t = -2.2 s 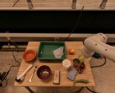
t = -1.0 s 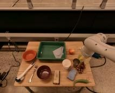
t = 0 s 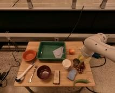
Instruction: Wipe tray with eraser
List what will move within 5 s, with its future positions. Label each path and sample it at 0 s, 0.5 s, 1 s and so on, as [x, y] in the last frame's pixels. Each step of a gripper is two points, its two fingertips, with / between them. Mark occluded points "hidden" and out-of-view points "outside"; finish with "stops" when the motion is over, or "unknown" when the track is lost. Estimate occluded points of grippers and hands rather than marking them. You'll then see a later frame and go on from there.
robot's right gripper: [85, 64]/[78, 51] [85, 64]/[77, 52] [77, 69]/[67, 58] [67, 76]/[56, 67] [65, 79]/[54, 71] [63, 80]/[52, 72] [62, 79]/[51, 71] [62, 77]/[52, 70] [62, 78]/[52, 71] [62, 79]/[52, 72] [61, 79]/[53, 73]

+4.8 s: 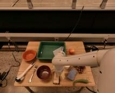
wooden eraser: [56, 77] [57, 79] [55, 76] [52, 70] [49, 64] [50, 64] [50, 62] [52, 54] [53, 50] [53, 51] [53, 52]
robot's right gripper: [62, 79]/[52, 72] [60, 77]/[55, 74] [56, 76]/[56, 75] [53, 71]/[52, 70] [50, 61]/[49, 60] [50, 60]/[50, 60] [52, 59]/[51, 58] [54, 51]/[54, 51] [54, 47]/[54, 47] [53, 49]/[53, 49] [55, 51]/[54, 51]

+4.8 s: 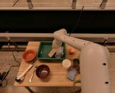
wooden eraser: [53, 52] [53, 52] [50, 51] [45, 52] [48, 53] [52, 53] [53, 50] [49, 49] [45, 50] [46, 53] [50, 52]
robot's right gripper: [54, 51]/[54, 50] [55, 51]/[54, 50] [51, 49]/[51, 49] [46, 50]/[46, 49] [48, 52]/[47, 51] [55, 52]/[54, 52] [55, 49]/[55, 49] [50, 46]/[50, 46] [47, 47]/[46, 47] [47, 52]/[47, 52] [53, 53]/[52, 53]

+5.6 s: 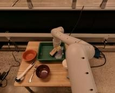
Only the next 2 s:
wooden eraser: [54, 51] [50, 52] [47, 53] [46, 53] [49, 54]
robot's right gripper: [56, 50]/[55, 50] [51, 48]/[51, 48] [47, 49]/[46, 48] [47, 53]/[45, 51] [54, 54]/[47, 49]

